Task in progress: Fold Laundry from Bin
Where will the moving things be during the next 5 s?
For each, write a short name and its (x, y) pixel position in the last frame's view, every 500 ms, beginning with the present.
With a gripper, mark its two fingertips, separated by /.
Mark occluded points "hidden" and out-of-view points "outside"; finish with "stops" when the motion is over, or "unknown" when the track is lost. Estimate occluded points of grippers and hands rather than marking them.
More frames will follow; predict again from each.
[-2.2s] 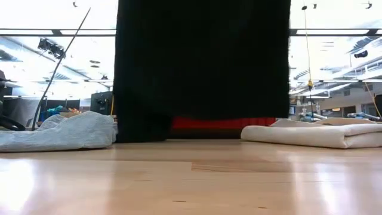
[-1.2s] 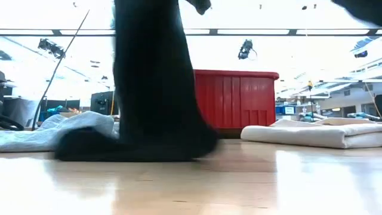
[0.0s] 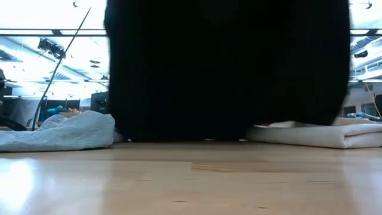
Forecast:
black garment: (226, 67) (216, 76) (202, 95) (208, 96) (224, 110) (228, 127) (230, 139) stops
robot's left gripper: outside outside outside outside (185, 33)/(185, 33) (184, 73)/(183, 72) (181, 59)/(179, 51) (130, 64)/(113, 56) (96, 87)/(98, 81) (103, 105)/(108, 97) (104, 103)/(106, 99)
robot's right gripper: outside outside outside outside outside outside outside (381, 25)/(371, 33) (358, 14)/(345, 33) (339, 0)/(329, 17) outside/(328, 16)

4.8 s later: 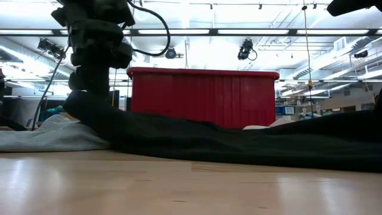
black garment: (230, 139) (230, 139) (225, 136) (208, 133) (188, 135) (188, 135) (188, 135) (188, 135) (189, 135) (194, 133) (200, 130)
robot's left gripper: (103, 103)/(106, 97) (104, 120)/(111, 113) (115, 99)/(116, 97) (68, 29)/(68, 29) (22, 84)/(11, 79) (60, 44)/(43, 22) (107, 22)/(96, 4) (104, 23)/(92, 5) (102, 26)/(91, 8) (112, 5)/outside (113, 9)/outside
robot's right gripper: outside/(328, 16) (332, 2)/(321, 19) (343, 21)/(329, 37) (371, 20)/(349, 40) outside/(379, 54) outside outside outside outside outside outside/(381, 74)

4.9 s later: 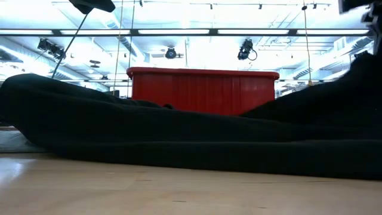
black garment: (200, 130) (200, 131) (198, 133) (198, 133) (198, 133) (198, 133) (198, 133) (197, 131) (202, 129) (205, 132) (211, 135)
robot's left gripper: (113, 9)/outside (113, 9)/outside (129, 31)/(124, 17) (152, 81)/(150, 78) (159, 103)/(158, 103) (131, 117)/(127, 119) (129, 126)/(127, 127) (143, 81)/(143, 81) (166, 57)/(166, 57) (170, 71)/(170, 71) (164, 92)/(164, 92)
robot's right gripper: (381, 67)/(381, 67) (381, 94)/(381, 94) (380, 90)/(378, 85) (270, 63)/(271, 70) (217, 87)/(223, 88) (194, 95)/(199, 96) (195, 97)/(200, 97) (188, 98)/(190, 99) (211, 108)/(216, 106) (215, 138)/(218, 134) (227, 119)/(228, 117)

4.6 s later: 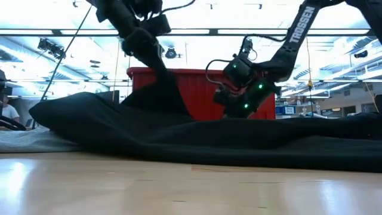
black garment: (205, 133) (212, 135) (219, 137) (221, 137) (218, 137) (216, 137) (216, 137) (218, 134) (222, 134) (225, 137) (226, 138)
robot's left gripper: (169, 76)/(169, 76) (161, 94)/(161, 94) (148, 96)/(147, 96) (142, 121)/(141, 121) (117, 125)/(116, 124) (152, 108)/(151, 107) (173, 91)/(173, 92) (194, 97)/(194, 97) (180, 82)/(180, 83) (177, 84)/(178, 84) (184, 97)/(184, 98)
robot's right gripper: (214, 140)/(216, 136) (218, 112)/(219, 111) (216, 141)/(217, 141) (215, 110)/(216, 110) (225, 124)/(225, 123) (212, 112)/(212, 112) (222, 108)/(222, 108) (231, 127)/(231, 127) (260, 143)/(259, 143) (241, 120)/(242, 120) (223, 109)/(223, 109)

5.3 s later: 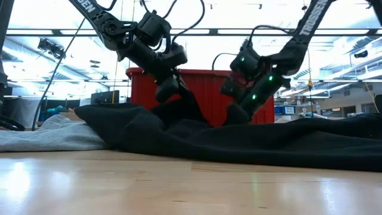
black garment: (226, 138) (238, 138) (238, 138) (238, 138) (238, 138) (238, 138) (239, 138) (241, 141) (242, 142) (242, 142) (245, 142)
robot's left gripper: (190, 95)/(190, 95) (186, 91)/(187, 92) (187, 94)/(187, 94) (188, 88)/(188, 89) (179, 88)/(179, 88) (189, 81)/(189, 82) (187, 86)/(188, 89) (178, 75)/(182, 84) (156, 108)/(153, 105) (159, 106)/(155, 109) (156, 103)/(151, 105)
robot's right gripper: (219, 133)/(219, 133) (223, 126)/(223, 125) (217, 116)/(218, 115) (210, 134)/(213, 131) (219, 123)/(220, 122) (233, 91)/(233, 91) (232, 120)/(234, 119) (241, 115)/(246, 114) (250, 118)/(249, 120) (346, 137)/(340, 138) outside

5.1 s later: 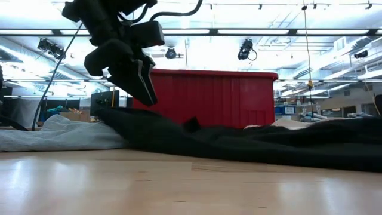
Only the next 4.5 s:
black garment: (246, 142) (254, 146) (254, 147) (250, 148) (248, 148) (245, 148) (236, 145) stops
robot's left gripper: (156, 103)/(151, 105) (176, 96)/(173, 98) (188, 137)/(191, 140) (166, 139)/(169, 142) (167, 111)/(169, 115) (176, 139)/(179, 144) (156, 137)/(158, 142) (177, 118)/(177, 123) (233, 84)/(230, 90) (374, 90)/outside
robot's right gripper: outside outside outside outside outside (380, 131)/outside outside outside outside outside

